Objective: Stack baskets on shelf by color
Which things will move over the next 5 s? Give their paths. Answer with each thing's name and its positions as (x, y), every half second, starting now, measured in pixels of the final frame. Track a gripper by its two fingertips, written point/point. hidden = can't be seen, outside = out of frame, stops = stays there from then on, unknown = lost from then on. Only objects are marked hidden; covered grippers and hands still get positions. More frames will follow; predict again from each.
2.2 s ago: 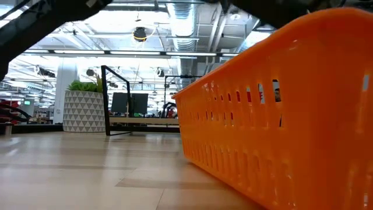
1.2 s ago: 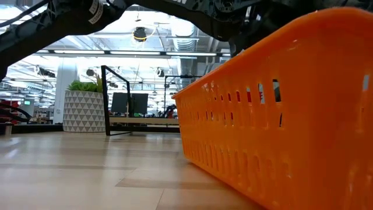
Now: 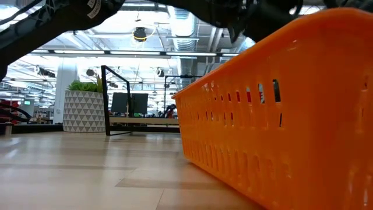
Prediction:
orange plastic basket: hidden hidden hidden (199, 36) (173, 55) (155, 63) (157, 85) (157, 91) (155, 98) (159, 107) (181, 108)
wooden shelf with black metal frame: (181, 110) (181, 110) (181, 110) (181, 110) (181, 110) (181, 110) (181, 110) (181, 110) (182, 110) (190, 110) (215, 111)
robot's left gripper: outside (298, 61)/(299, 61) (237, 5)/(237, 5) (180, 29)/(180, 29) (163, 58)/(163, 58) (135, 52)/(135, 52) (139, 83)/(139, 83) (141, 87)/(141, 87) (139, 88)/(144, 88) (156, 81)/(161, 79) (164, 78)/(164, 78)

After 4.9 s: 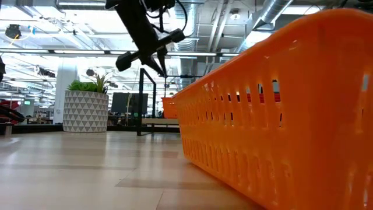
orange plastic basket: hidden hidden hidden hidden hidden hidden hidden (18, 118) (91, 123) (97, 123) (100, 123)
robot's left gripper: (166, 77)/(167, 77) (157, 65)/(157, 65) (181, 15)/(181, 15) outside outside outside outside (29, 121)/(30, 121) (146, 113)/(148, 113) (125, 77)/(143, 76) (58, 67)/(87, 68)

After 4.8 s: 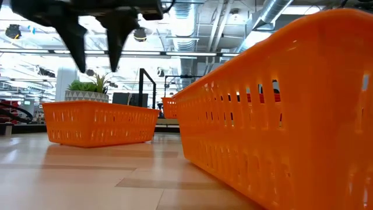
orange plastic basket: (100, 123) (100, 123) (97, 123) (91, 123) (86, 123) (129, 80) (184, 46) (187, 56) (184, 73) (183, 87) (182, 88)
robot's left gripper: (88, 73)/(114, 72) (74, 66)/(85, 65) (87, 78)/(76, 78) (79, 108)/(61, 111) (69, 123)/(65, 124) (139, 62)/(139, 62) (204, 26)/(204, 26) (194, 52)/(194, 52) (191, 73)/(191, 73) (189, 87)/(189, 87) (188, 88)/(188, 88)

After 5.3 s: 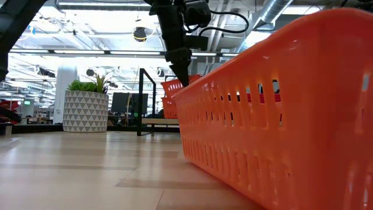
orange plastic basket: (181, 89) (181, 89) (181, 92) (181, 101) (182, 106) (182, 106) (182, 106) (182, 106) (182, 106) hidden hidden
orange plastic basket: (288, 117) (288, 117) (288, 117) (288, 117) (288, 117) (288, 117) (288, 117) (281, 117) (261, 119) (225, 125) (217, 127)
robot's left gripper: (188, 88)/(188, 88) (187, 88)/(187, 88) (187, 88)/(187, 88) (186, 87)/(185, 89) (194, 78)/(196, 79) (205, 57)/(208, 49) (231, 33)/(236, 23) (234, 86)/(243, 74) (218, 116)/(226, 110) (215, 120)/(222, 118) (215, 99)/(219, 96)

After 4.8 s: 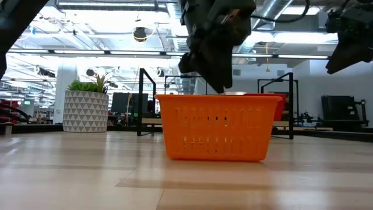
orange plastic basket: (217, 127) (217, 127) (217, 127) (223, 127) (228, 127) (220, 98) (212, 69) (202, 69) (192, 76) (182, 83) (182, 86)
robot's left gripper: (221, 93)/(228, 89) (212, 106)/(215, 103) (208, 112)/(210, 110) (214, 111)/(215, 110) (212, 118)/(214, 116) (215, 123)/(215, 123) (208, 80)/(208, 80) (194, 65)/(194, 65) (183, 72)/(183, 72) (185, 76)/(185, 76) (187, 81)/(187, 81)

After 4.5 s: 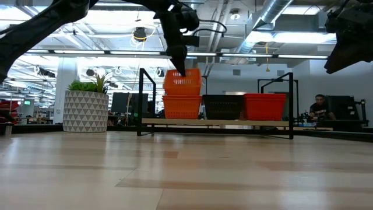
orange plastic basket: (182, 83) (182, 86) (182, 89) (182, 104) stops
robot's left gripper: (185, 76)/(185, 76) (187, 81)/(187, 81) (187, 81)/(187, 81) (190, 80)/(189, 80) (190, 74)/(192, 76) (215, 12)/(220, 4) outside (149, 21)/(151, 10) (124, 46)/(126, 36) (112, 72)/(113, 62) (106, 78)/(107, 69)
robot's right gripper: (330, 79)/(333, 84) (330, 80)/(334, 84) (331, 80)/(334, 85) (331, 80)/(334, 85) (328, 77)/(332, 83) (303, 38)/(302, 47) (329, 9)/(326, 21) (316, 29)/(315, 39) (302, 51)/(302, 60) (295, 65)/(295, 74) (291, 70)/(292, 79)

